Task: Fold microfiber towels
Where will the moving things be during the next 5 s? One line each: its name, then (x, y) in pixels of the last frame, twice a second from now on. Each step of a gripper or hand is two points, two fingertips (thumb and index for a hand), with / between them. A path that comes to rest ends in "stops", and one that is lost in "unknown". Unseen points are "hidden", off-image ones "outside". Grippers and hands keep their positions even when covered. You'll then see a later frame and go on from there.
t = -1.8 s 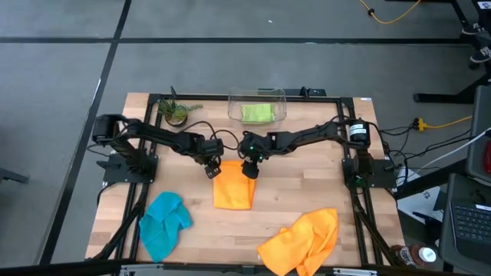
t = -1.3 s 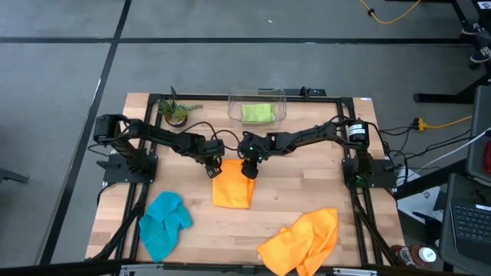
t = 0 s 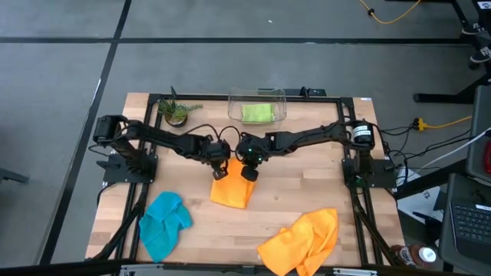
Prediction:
robot's left gripper: (223, 160)/(223, 160) (222, 162)/(222, 162) (217, 155)/(217, 155) (216, 150)/(219, 155) (214, 152)/(218, 159) (215, 151)/(218, 157) (215, 152)/(218, 158) (215, 152)/(219, 158) (220, 155)/(220, 155) (222, 154)/(222, 154) (221, 167)/(221, 167)
robot's right gripper: (243, 165)/(243, 165) (243, 166)/(243, 166) (242, 164)/(243, 160) (242, 162)/(246, 152) (242, 163)/(246, 153) (242, 163)/(247, 153) (241, 163)/(246, 154) (243, 163)/(244, 161) (244, 162)/(244, 162) (243, 163)/(243, 163) (237, 178)/(237, 178)

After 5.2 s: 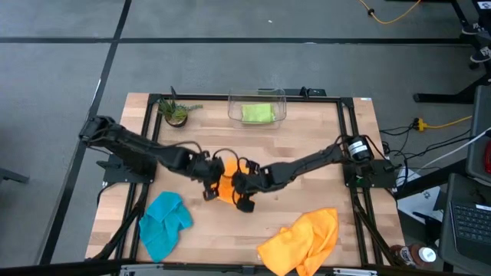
robot's left gripper: (219, 180)/(219, 180) (210, 212)/(210, 212) (207, 223)/(207, 223) (219, 194)/(219, 194) (224, 177)/(224, 177) (227, 170)/(227, 170) (226, 162)/(228, 169) (216, 160)/(218, 167) (195, 170)/(197, 177) (201, 190)/(202, 198) (215, 198)/(215, 206)
robot's right gripper: (237, 188)/(237, 188) (232, 217)/(232, 217) (231, 228)/(231, 228) (238, 200)/(238, 199) (245, 179)/(245, 179) (248, 175)/(248, 174) (248, 173)/(251, 167) (253, 177)/(255, 170) (252, 196)/(253, 188) (243, 216)/(243, 208) (242, 218)/(242, 208)

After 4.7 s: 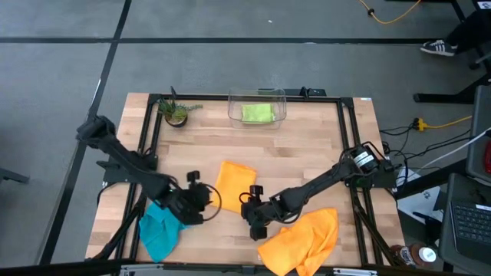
folded orange towel: (233, 187) (233, 187) (233, 187) (233, 188) (233, 189) (234, 199) (235, 219) stops
robot's left gripper: (212, 193)/(213, 201) (215, 200)/(214, 210) (217, 199)/(216, 211) (215, 199)/(214, 211) (215, 201)/(215, 208) (218, 214)/(218, 214) (223, 239)/(223, 239) (218, 217)/(218, 217) (216, 213)/(217, 217) (213, 209)/(214, 219) (223, 213)/(224, 222)
robot's right gripper: (243, 216)/(243, 208) (240, 221)/(239, 208) (240, 220)/(239, 206) (241, 219)/(241, 205) (243, 216)/(243, 207) (245, 217)/(245, 216) (250, 236)/(250, 235) (246, 216)/(246, 215) (244, 210)/(244, 206) (243, 209)/(243, 199) (252, 185)/(253, 176)

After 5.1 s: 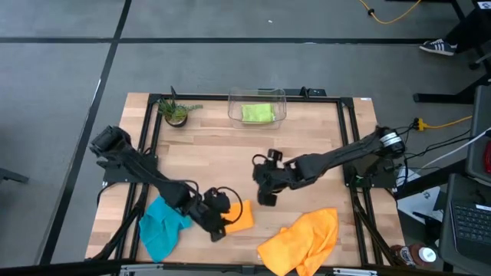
folded orange towel: (233, 217) (233, 216) (238, 206) (239, 195) (238, 184) (237, 180) (237, 180) (237, 182) (236, 185) (235, 188) (234, 189)
robot's left gripper: (230, 213)/(232, 222) (238, 210)/(241, 219) (237, 203)/(238, 212) (246, 192)/(241, 199) (245, 177)/(241, 185) (231, 176)/(236, 184) (233, 170)/(239, 177) (235, 174)/(240, 181) (238, 182)/(239, 190) (235, 186)/(237, 196) (231, 185)/(232, 194)
robot's right gripper: (256, 181)/(258, 171) (273, 172)/(276, 163) (275, 172)/(278, 163) (277, 171)/(280, 162) (278, 171)/(280, 162) (278, 171)/(281, 162) (278, 168)/(281, 159) (278, 168)/(281, 159) (279, 169)/(282, 160) (271, 173)/(275, 165) (251, 183)/(257, 172)

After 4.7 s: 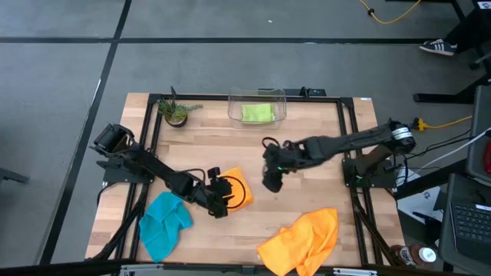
folded orange towel: (234, 189) (234, 189) (235, 189) (235, 189) (236, 188) (238, 187) (243, 154) (252, 112) (259, 104) (260, 109) (260, 112)
human hand: outside outside outside outside outside outside outside (288, 272)/(282, 262) (295, 265)/(288, 253) (295, 260)/(288, 247) (287, 261)/(280, 248)
robot's left gripper: (233, 187)/(235, 196) (228, 187)/(230, 196) (226, 190)/(228, 199) (227, 189)/(229, 198) (230, 187)/(233, 196) (231, 187)/(233, 196) (225, 188)/(227, 198) (226, 183)/(228, 193) (227, 174)/(230, 183) stops
robot's right gripper: (266, 174)/(271, 164) (244, 192)/(249, 182) (240, 189)/(247, 181) (235, 194)/(242, 187) (234, 195)/(239, 189) (236, 191)/(237, 191) (242, 159)/(242, 158) (251, 110)/(251, 109) (259, 103)/(259, 102) (263, 113)/(263, 113) (259, 118)/(257, 114)

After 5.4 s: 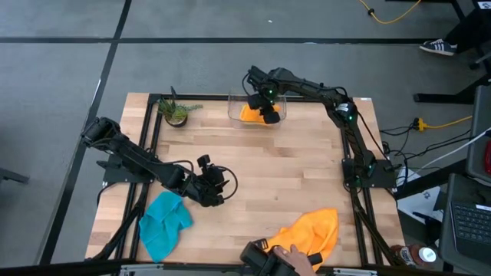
teal towel: (163, 225) (163, 225) (163, 225) (163, 225) (164, 226) (165, 227) (204, 209) (221, 201) stops
human hand: (281, 261)/(274, 248) (276, 255)/(269, 238) (277, 265)/(277, 243) outside outside outside outside outside outside outside outside
robot's left gripper: (226, 171)/(229, 180) (226, 171)/(229, 180) (226, 171)/(229, 180) (226, 176)/(229, 185) (203, 189)/(206, 198) (171, 210)/(175, 218) (236, 181)/(240, 189) (217, 185)/(221, 193) (218, 189)/(222, 197) (219, 192)/(221, 200) (221, 196)/(223, 201)
robot's right gripper: (261, 116)/(259, 111) (254, 110)/(252, 101) (257, 104)/(258, 94) (259, 101)/(263, 90) (269, 137)/(272, 125) (279, 156)/(280, 142) (298, 172)/(297, 157) (295, 168)/(296, 152) (284, 156)/(287, 141) (277, 154)/(280, 140) (267, 174)/(265, 163)

